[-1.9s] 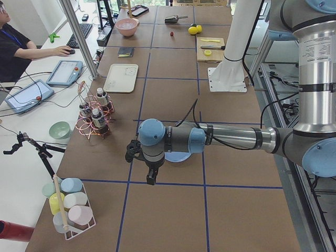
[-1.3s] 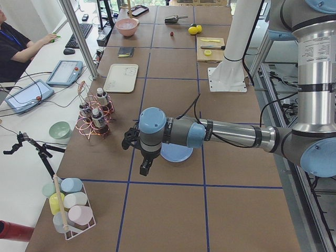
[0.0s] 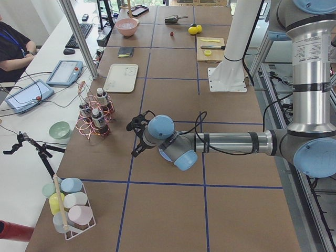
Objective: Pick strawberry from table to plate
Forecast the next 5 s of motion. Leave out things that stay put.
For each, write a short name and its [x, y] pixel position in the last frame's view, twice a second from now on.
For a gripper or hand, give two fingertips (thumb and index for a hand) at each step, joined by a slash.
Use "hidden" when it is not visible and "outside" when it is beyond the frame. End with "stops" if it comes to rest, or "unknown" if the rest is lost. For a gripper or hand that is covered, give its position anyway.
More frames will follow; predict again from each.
blue plate: [175, 149] [175, 148] [175, 146] [175, 145] [175, 145] [175, 143] [172, 125] [168, 98] [165, 75] [166, 75] [168, 76]
robot's left gripper: [136, 152]/[149, 140] [150, 166]/[158, 152] [159, 167]/[163, 156] [165, 166]/[169, 156] [168, 165]/[171, 158] [170, 160]/[170, 160] [159, 133]/[160, 132] [155, 97]/[155, 96] [165, 85]/[165, 84] stops

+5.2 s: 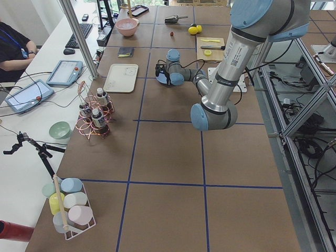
robot's left gripper: [168, 85]/[168, 85] [167, 87]/[168, 83] [152, 94]/[157, 84] [127, 127]/[137, 117] [133, 166]/[142, 149] [146, 180]/[153, 162] [145, 178]/[153, 160] [144, 177]/[152, 160] stops
robot's right gripper: [165, 7]/[163, 3] [165, 7]/[163, 3] [163, 5]/[160, 1] [163, 8]/[160, 5] [160, 13]/[157, 9] [162, 23]/[160, 19] [170, 33]/[168, 28] [171, 36]/[169, 31] [170, 37]/[169, 33] stops

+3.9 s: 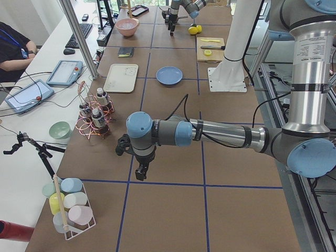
red strawberry: [172, 34] [172, 34] [172, 34] [172, 34] [168, 36] [165, 43] [164, 60] [167, 67] [171, 74] stops
stick with green handle: hidden hidden hidden [28, 27] [18, 32] [10, 35] [13, 34] [15, 32] [16, 31] [17, 33] [17, 36]
hand on the left: [33, 54]/[36, 56] [33, 54]/[36, 55] [34, 54]/[37, 55] [29, 42]/[35, 46] [21, 37]/[26, 40] [15, 34]/[20, 35] [18, 33]/[23, 34] [20, 31]/[25, 33] [22, 30]/[27, 32] [23, 32]/[28, 35] [23, 35]/[29, 38]
hand on the right: outside outside outside [33, 49]/[36, 52] [31, 54]/[34, 57] [30, 57]/[32, 60] stops
robot's right gripper: [170, 37]/[168, 33] [171, 38]/[169, 34] [171, 38]/[169, 34] [170, 38]/[170, 36] [168, 36]/[168, 34] [163, 45]/[162, 44] [162, 67]/[163, 64] [168, 77]/[168, 74] [169, 78]/[170, 75] [169, 78]/[169, 75] [168, 78]/[169, 73]

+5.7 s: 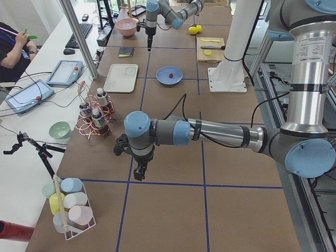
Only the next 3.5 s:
stick with green handle: [17, 34] [19, 35] [21, 36] [22, 37] stops
hand on the left: [23, 33]/[27, 35] [26, 35]/[31, 37] [30, 37]/[35, 39] [33, 38]/[38, 41] [35, 40]/[40, 42] stops
hand on the right: [30, 57]/[33, 60] [30, 57]/[33, 60] [30, 57]/[33, 59] [30, 52]/[31, 55] [30, 45]/[29, 49] stops
robot's right gripper: [149, 52]/[150, 46] [146, 25]/[145, 19] [160, 12]/[159, 7] [166, 10]/[166, 5] stops

